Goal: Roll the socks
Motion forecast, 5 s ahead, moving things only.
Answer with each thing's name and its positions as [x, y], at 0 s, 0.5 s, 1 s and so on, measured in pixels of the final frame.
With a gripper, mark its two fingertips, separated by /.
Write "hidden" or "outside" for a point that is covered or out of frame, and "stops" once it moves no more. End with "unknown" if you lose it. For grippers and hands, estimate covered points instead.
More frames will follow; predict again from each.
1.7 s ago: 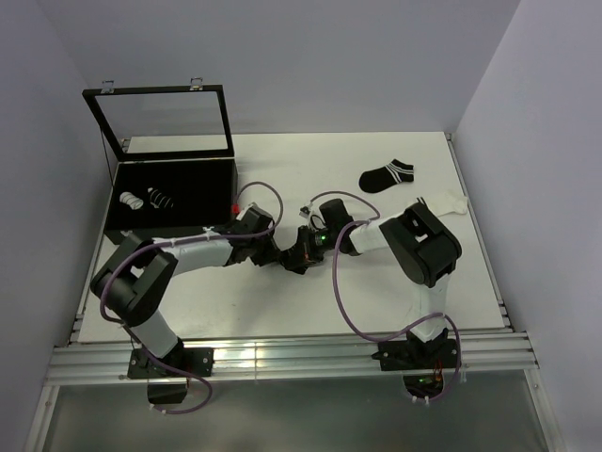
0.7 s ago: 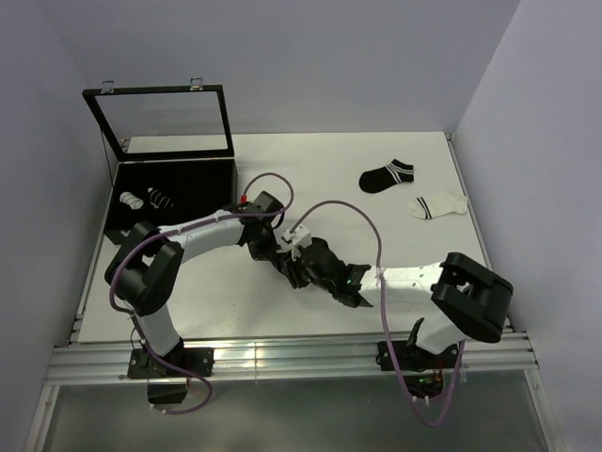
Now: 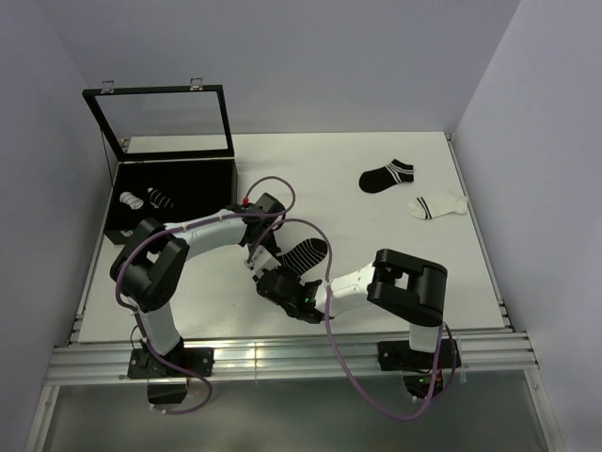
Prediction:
robot's left gripper: [273, 263]/[273, 263] [273, 262]/[273, 262] [264, 255]/[274, 250] [264, 263]/[275, 257] stops
robot's right gripper: [272, 277]/[281, 268] [280, 272]/[280, 272] [286, 269]/[286, 269] [285, 266]/[285, 266] [287, 264]/[287, 264] [288, 264]/[288, 264] [292, 253]/[298, 251] [294, 268]/[300, 263] [282, 274]/[289, 267] [284, 271]/[289, 267] [295, 270]/[295, 270]

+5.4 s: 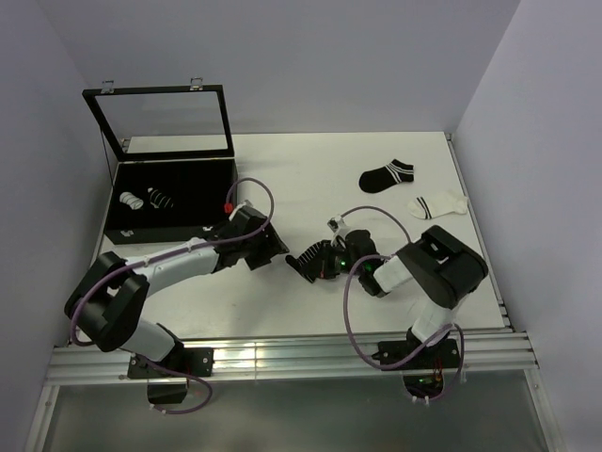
robot's left gripper: [270, 260]/[287, 249] [282, 268]/[297, 261] [286, 267]/[300, 260] [286, 267]/[300, 260] [288, 265]/[295, 261] [291, 262]/[293, 261] [290, 262]/[292, 261] [291, 258]/[293, 257] [291, 258]/[293, 257] [290, 257]/[292, 256] [276, 262]/[286, 256]
robot's right gripper: [302, 269]/[302, 269] [306, 267]/[306, 267] [307, 266]/[307, 266] [302, 265]/[302, 265] [299, 264]/[299, 264] [296, 265]/[300, 265] [306, 268]/[321, 262] [296, 271]/[308, 262] [289, 270]/[300, 261] [294, 265]/[297, 262] [294, 263]/[294, 263]

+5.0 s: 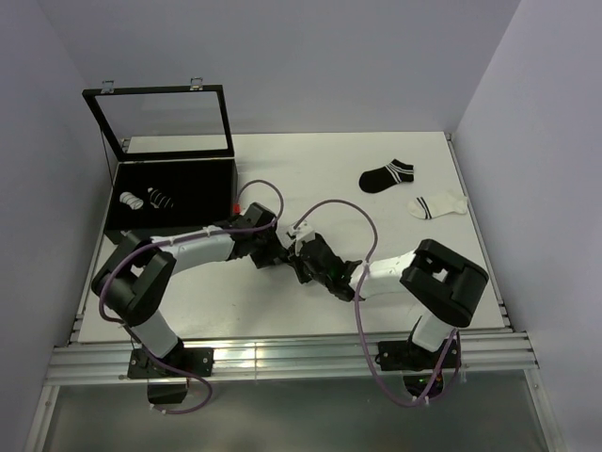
black pinstriped sock: [307, 254] [304, 252] [305, 250] [309, 248] [311, 247] [312, 247] [313, 247] [314, 249] [315, 250] [317, 251] [321, 252]
robot's left gripper: [274, 262]/[286, 255] [269, 259]/[284, 249] [273, 261]/[287, 253] [276, 258]/[291, 249] [284, 251]/[296, 245] [295, 247]/[298, 245] [294, 247]/[297, 246] [293, 248]/[296, 247] [294, 248]/[296, 247] [275, 256]/[294, 247] [281, 256]/[299, 246]
robot's right gripper: [294, 264]/[294, 264] [296, 260]/[296, 260] [299, 258]/[299, 258] [303, 255]/[303, 255] [305, 254]/[305, 254] [307, 252]/[309, 253] [303, 246]/[312, 243] [304, 260]/[313, 255] [301, 263]/[307, 259] [309, 261]/[309, 261] [315, 259]/[315, 259]

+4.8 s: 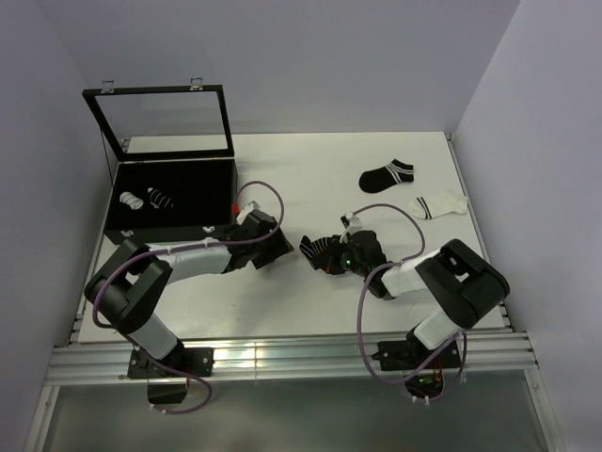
black pinstriped sock: [320, 252] [323, 252] [325, 252] [324, 252] [309, 255] [298, 257] [295, 257] [297, 256] [302, 256] stops
robot's left gripper: [274, 258]/[292, 248] [291, 252]/[307, 244] [302, 247]/[311, 243] [308, 246]/[311, 245] [288, 254]/[291, 252] [279, 255]/[282, 254] [277, 255]/[280, 253] [259, 266]/[279, 252] [262, 264]/[281, 251] [276, 256]/[294, 244] [291, 251]/[295, 248]
robot's right gripper: [314, 260]/[314, 260] [318, 259]/[318, 259] [318, 259]/[318, 259] [321, 254]/[326, 254] [305, 258]/[314, 254] [285, 269]/[295, 261] [287, 269]/[292, 265] [294, 265]/[294, 265] [300, 263]/[300, 263] [304, 262]/[304, 262] [307, 261]/[308, 262]

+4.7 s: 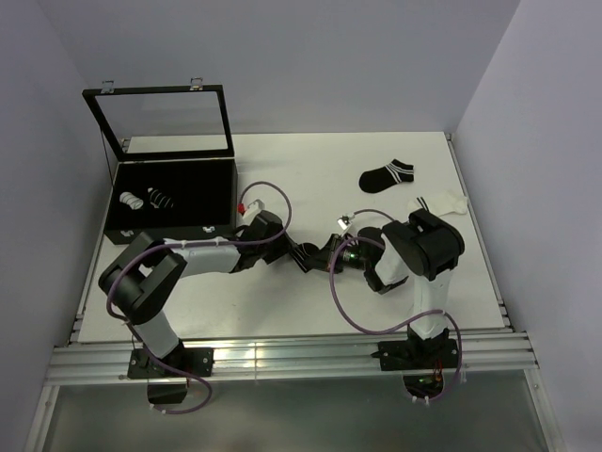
robot's left gripper: [283, 252]/[295, 245] [293, 251]/[296, 249] [293, 251]/[296, 250] [293, 252]/[296, 251] [293, 253]/[296, 252] [293, 253]/[296, 252] [272, 259]/[293, 249] [274, 257]/[293, 246] [286, 253]/[298, 248] [293, 252]/[299, 249] [291, 253]/[298, 250]

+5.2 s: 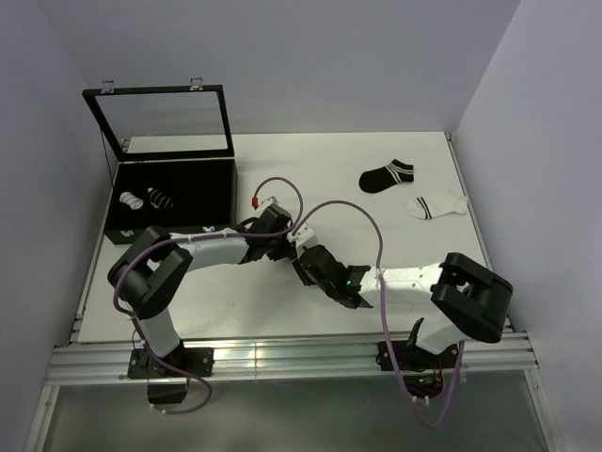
robot's left gripper: [291, 253]/[297, 250] [290, 253]/[297, 250] [276, 254]/[296, 245] [279, 254]/[297, 246] [290, 250]/[301, 245] [296, 250]/[301, 247] [295, 250]/[300, 248] [294, 250]/[300, 248] [275, 250]/[297, 239] [278, 260]/[297, 249] [285, 256]/[303, 246]

